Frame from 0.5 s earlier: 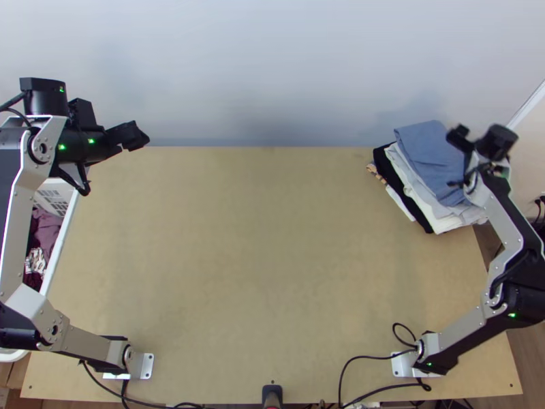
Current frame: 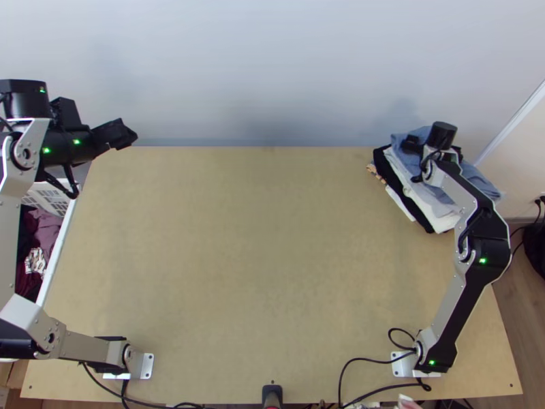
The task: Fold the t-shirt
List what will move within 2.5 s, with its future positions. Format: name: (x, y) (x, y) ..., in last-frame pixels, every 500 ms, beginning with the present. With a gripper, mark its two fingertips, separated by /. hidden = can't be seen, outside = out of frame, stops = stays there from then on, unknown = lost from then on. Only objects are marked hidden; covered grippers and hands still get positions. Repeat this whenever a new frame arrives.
robot's left gripper: (124, 139)/(124, 139) (37, 88)/(37, 88) outside (25, 236)/(25, 236) (69, 251)/(69, 251) (76, 254)/(76, 254)
robot's right gripper: (432, 137)/(432, 137) outside outside (459, 209)/(459, 209) (410, 243)/(410, 243) (414, 244)/(414, 244)

